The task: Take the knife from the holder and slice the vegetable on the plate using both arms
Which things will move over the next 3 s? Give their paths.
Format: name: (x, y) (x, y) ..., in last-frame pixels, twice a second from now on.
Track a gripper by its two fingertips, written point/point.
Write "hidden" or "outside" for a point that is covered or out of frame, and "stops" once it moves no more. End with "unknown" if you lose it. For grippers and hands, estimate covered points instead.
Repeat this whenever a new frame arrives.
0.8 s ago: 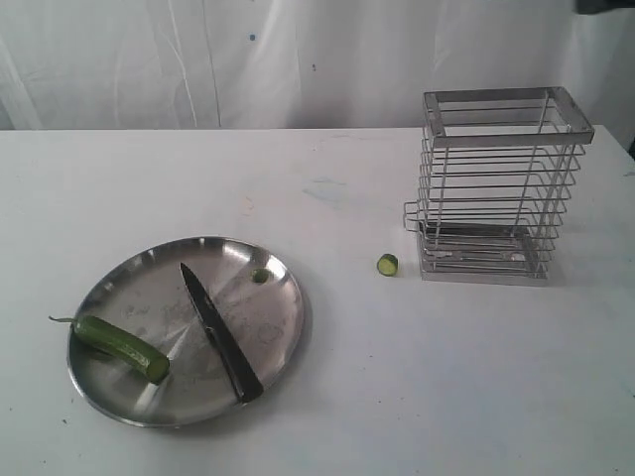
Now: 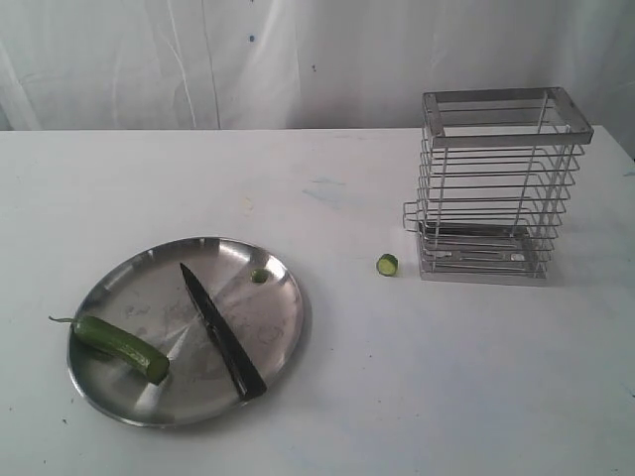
robot's right gripper: outside (574, 141)/(574, 141) outside outside outside stops

